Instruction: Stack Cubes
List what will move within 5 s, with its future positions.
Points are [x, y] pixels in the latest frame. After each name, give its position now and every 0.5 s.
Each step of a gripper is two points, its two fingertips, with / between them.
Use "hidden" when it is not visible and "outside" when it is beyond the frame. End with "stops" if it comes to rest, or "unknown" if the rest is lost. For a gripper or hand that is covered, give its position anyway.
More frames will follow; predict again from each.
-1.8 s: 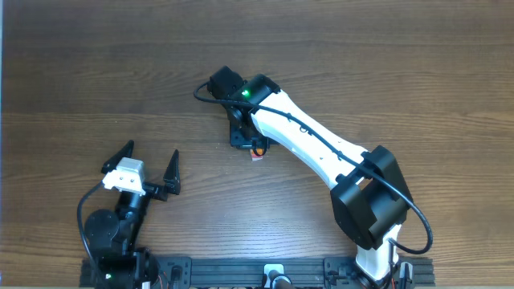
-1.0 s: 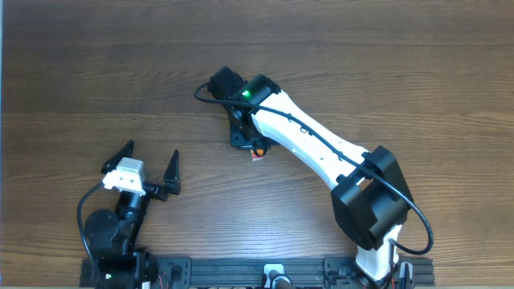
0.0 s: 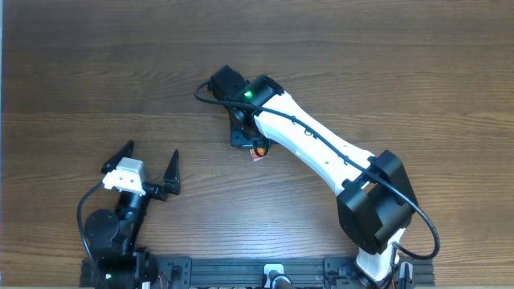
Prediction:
right gripper: [250, 142]/[263, 142] [250, 143]/[263, 143] [250, 144]/[263, 144] [249, 145]/[265, 145] [243, 142]/[268, 142] [231, 134]/[269, 134] [232, 115]/[271, 115] [237, 104]/[272, 104] [243, 109]/[269, 109] [248, 109]/[262, 109] [249, 109]/[261, 109]

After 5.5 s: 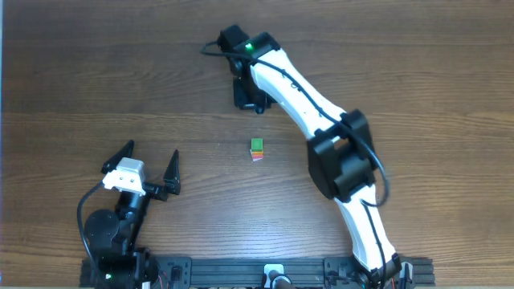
right gripper: [250, 104]/[262, 104] [253, 108]/[267, 108] [259, 143]/[273, 143] [255, 144]/[269, 144] [251, 145]/[264, 145] [251, 145]/[264, 145] [251, 144]/[265, 144] [251, 142]/[265, 142] [250, 142]/[264, 142] [249, 141]/[264, 141] [244, 141]/[270, 141]

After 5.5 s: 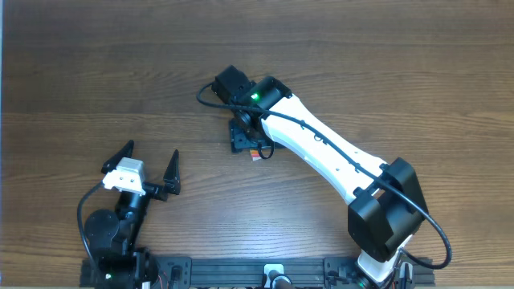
right gripper: [239, 142]/[275, 142] [234, 126]/[275, 126] [303, 82]/[342, 86] [365, 83]/[405, 91] [372, 124]/[420, 126] [368, 137]/[418, 142] [364, 138]/[414, 140] [359, 140]/[408, 139] [351, 144]/[399, 142] stops

